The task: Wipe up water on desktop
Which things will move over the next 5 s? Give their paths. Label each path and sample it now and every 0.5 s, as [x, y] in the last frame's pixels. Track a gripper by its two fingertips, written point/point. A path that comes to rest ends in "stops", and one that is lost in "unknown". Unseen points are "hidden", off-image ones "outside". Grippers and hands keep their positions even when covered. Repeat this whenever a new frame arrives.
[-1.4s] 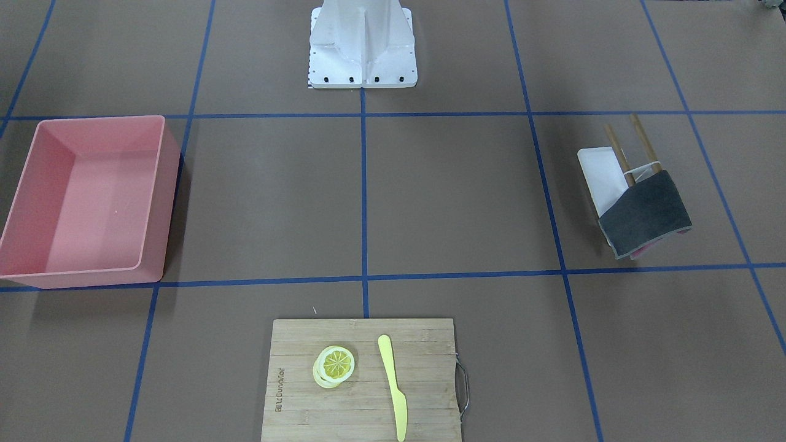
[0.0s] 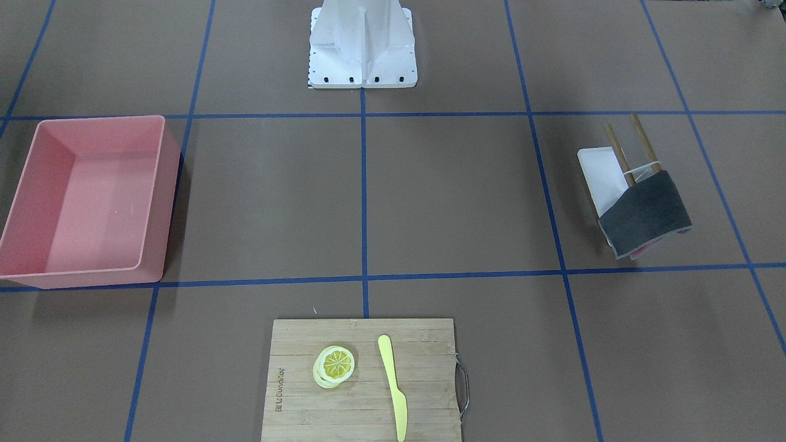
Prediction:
robot's left gripper: outside outside outside/[782, 181] [759, 195]/[729, 194] [723, 202]/[695, 200] [703, 211]/[676, 207] [700, 212]/[674, 210] [692, 213]/[671, 211] [688, 213]/[670, 212] [680, 214]/[673, 213] [675, 212]/[674, 212]

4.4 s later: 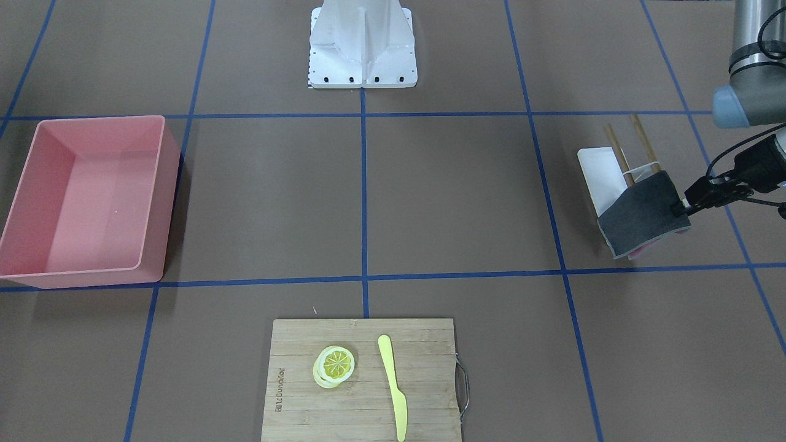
dark grey cloth: [642, 215] [649, 211] [657, 208] [653, 209] [616, 223] [579, 238] [538, 248] [486, 242] [434, 236] [404, 223] [373, 210]
robot's left gripper: [680, 214]/[673, 213] [677, 213]/[675, 213] [672, 204]/[672, 203] [710, 196]/[710, 196] [741, 196]/[741, 196] [664, 227]/[664, 228] [561, 245]/[561, 246] [510, 246]/[510, 247] [452, 230]/[452, 231] [385, 204]/[384, 205] [360, 187]/[359, 188]
robot's right gripper: outside outside outside outside outside outside [53, 187]/outside [230, 173]/[176, 210] [324, 156]/[280, 193] [344, 153]/[305, 187] [349, 156]/[312, 188]

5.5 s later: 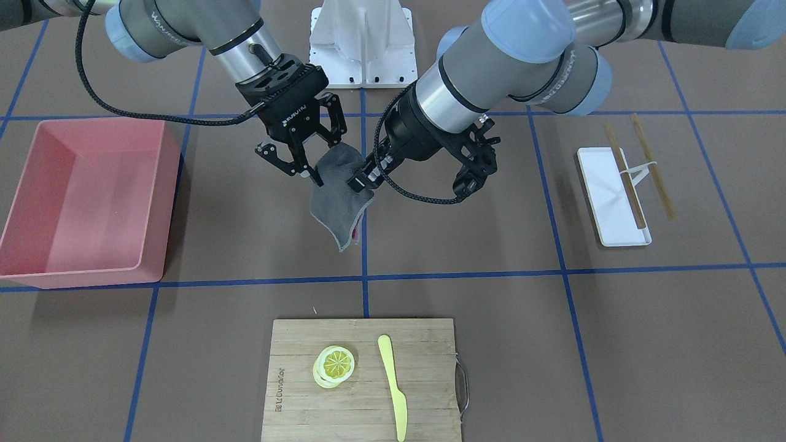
dark grey cloth: [341, 196] [345, 196] [349, 196] [350, 195] [334, 201] [301, 218] [269, 236] [251, 244] [264, 233] [289, 210] [313, 186]
robot's left gripper: [355, 185]/[354, 186] [360, 190]/[359, 191] [360, 191]/[359, 192] [364, 191]/[359, 197] [404, 181]/[383, 201] [486, 196]/[454, 208] [580, 218]/[537, 211] [638, 212]/[592, 211] [658, 215]/[610, 214] [686, 221]/[635, 217] [784, 213]/[728, 209]
robot's right gripper: [345, 164]/[320, 185] [343, 166]/[323, 183] [338, 172]/[332, 177] [336, 172]/[335, 173] [332, 175]/[331, 176] [288, 199]/[287, 199] [233, 228]/[232, 228] [234, 231]/[233, 231] [262, 210]/[261, 211] [295, 185]/[294, 186] [321, 160]/[321, 161]

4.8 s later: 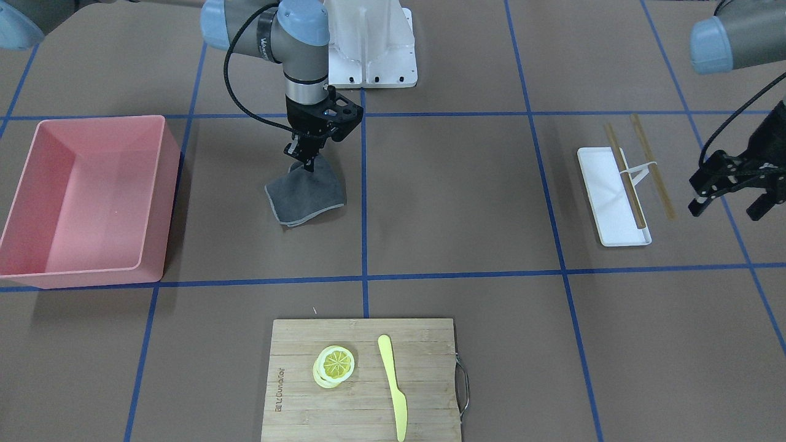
dark grey cloth: [306, 194] [327, 169] [345, 149] [314, 185] [282, 222] [252, 257] [267, 229] [282, 200] [291, 182] [280, 193] [266, 211]
robot's left gripper: [751, 218]/[696, 213] outside/[771, 193] outside outside outside outside outside stops
robot's right gripper: [312, 170]/[311, 171] [337, 134]/[336, 135] [334, 136]/[333, 137] [302, 184]/[301, 185] [256, 228]/[255, 228] [216, 255]/[215, 256] [237, 237]/[236, 237] [262, 193]/[261, 194] [275, 159]/[274, 160] [259, 177]/[258, 178] [235, 211]/[234, 212]

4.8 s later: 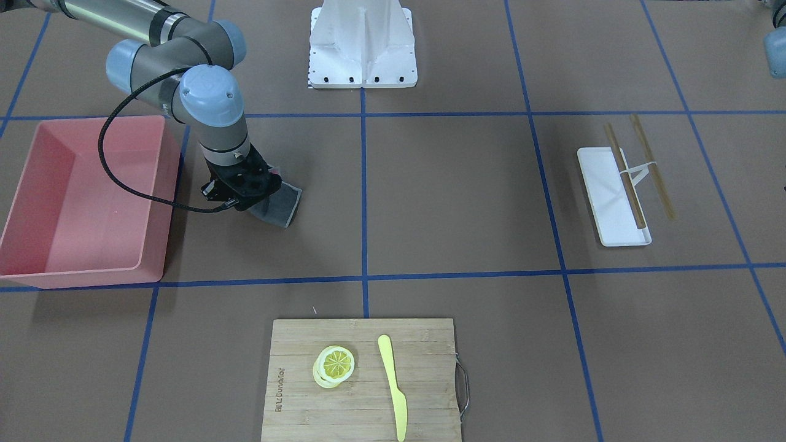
dark grey cloth: [273, 200] [252, 233] [230, 266] [135, 270] [20, 266] [36, 237] [69, 230] [100, 232] [123, 233] stops
robot's right gripper: [243, 199]/[242, 200] [218, 234]/[217, 235] [211, 254]/[210, 255] [139, 262]/[138, 262] outside outside [55, 186]/[54, 186] [73, 182]/[52, 190] [60, 181]/[6, 199] outside outside

